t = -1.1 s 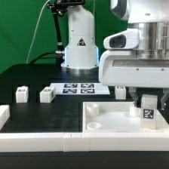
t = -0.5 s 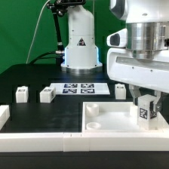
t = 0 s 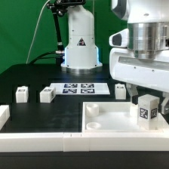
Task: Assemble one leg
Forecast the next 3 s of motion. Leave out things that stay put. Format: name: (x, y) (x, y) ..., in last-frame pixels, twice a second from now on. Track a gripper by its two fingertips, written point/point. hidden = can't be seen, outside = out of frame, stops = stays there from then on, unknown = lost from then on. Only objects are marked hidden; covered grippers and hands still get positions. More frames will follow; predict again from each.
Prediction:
white table leg with tags: (148, 112) (148, 112) (148, 112) (148, 112) (145, 111) (147, 111) (144, 111)
gripper: (139, 104)/(161, 111) (138, 106)/outside (138, 107)/outside (137, 108)/(163, 105) (144, 108)/(156, 106) (140, 107)/(155, 108) (130, 105)/(144, 109)

